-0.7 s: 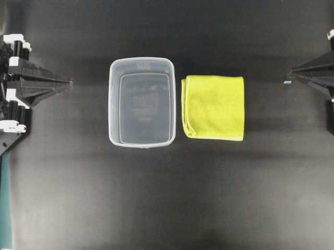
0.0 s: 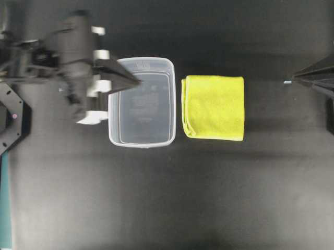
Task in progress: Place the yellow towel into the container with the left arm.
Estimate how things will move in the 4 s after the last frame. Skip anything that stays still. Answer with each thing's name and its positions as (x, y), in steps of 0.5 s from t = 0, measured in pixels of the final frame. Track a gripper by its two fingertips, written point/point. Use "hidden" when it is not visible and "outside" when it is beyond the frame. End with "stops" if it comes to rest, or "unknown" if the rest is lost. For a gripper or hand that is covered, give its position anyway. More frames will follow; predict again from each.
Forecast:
yellow towel: (213, 108) (213, 108) (213, 108) (213, 108) (220, 108) (208, 101) (168, 98) (156, 104) (145, 110)
robot's left gripper: (138, 78)/(138, 82) (187, 78)/(189, 92) (219, 75)/(219, 111) (212, 89)/(211, 121) (213, 109)/(213, 114) (218, 79)/(217, 86) (149, 84)/(149, 90) (137, 91)/(137, 96) (140, 78)/(139, 114)
robot's right gripper: (299, 77)/(298, 70) (317, 97)/(312, 53) (328, 93)/(322, 49) outside/(329, 44) stops

